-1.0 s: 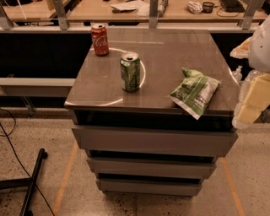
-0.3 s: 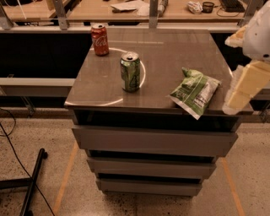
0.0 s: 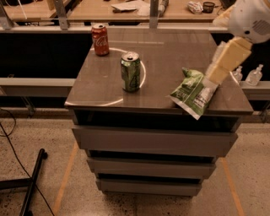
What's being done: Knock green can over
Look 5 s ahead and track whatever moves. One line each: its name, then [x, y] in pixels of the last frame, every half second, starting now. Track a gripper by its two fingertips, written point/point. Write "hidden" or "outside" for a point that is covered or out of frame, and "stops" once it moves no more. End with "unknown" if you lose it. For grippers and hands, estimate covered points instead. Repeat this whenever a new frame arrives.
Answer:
green soda can: [130, 72] [130, 72] [130, 72] [130, 72] [130, 72] [130, 72] [130, 72] [130, 72] [127, 75] [127, 72] [130, 66]
robot gripper: [208, 84]/[214, 22] [175, 68]/[188, 17] [157, 62]/[172, 16] [155, 63]/[171, 20] [146, 69]/[162, 30] [135, 75]/[149, 43] [128, 77]/[141, 50] [124, 76]/[136, 53] [121, 72]/[132, 58] [121, 70]/[132, 56] [123, 64]/[133, 49]

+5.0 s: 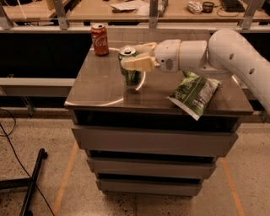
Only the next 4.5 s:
green soda can: [130, 66] [133, 60] [135, 59] [137, 67] [136, 72] [134, 75] [134, 78] [134, 80] stops
robot gripper: [123, 64]/[133, 49] [124, 59]/[131, 43] [125, 61]/[130, 45] [127, 72]/[127, 56] [126, 77]/[126, 62] [124, 81]/[125, 65] [125, 87]/[125, 67] [126, 91]/[126, 67] [127, 87]/[126, 63] [134, 76]/[134, 52]

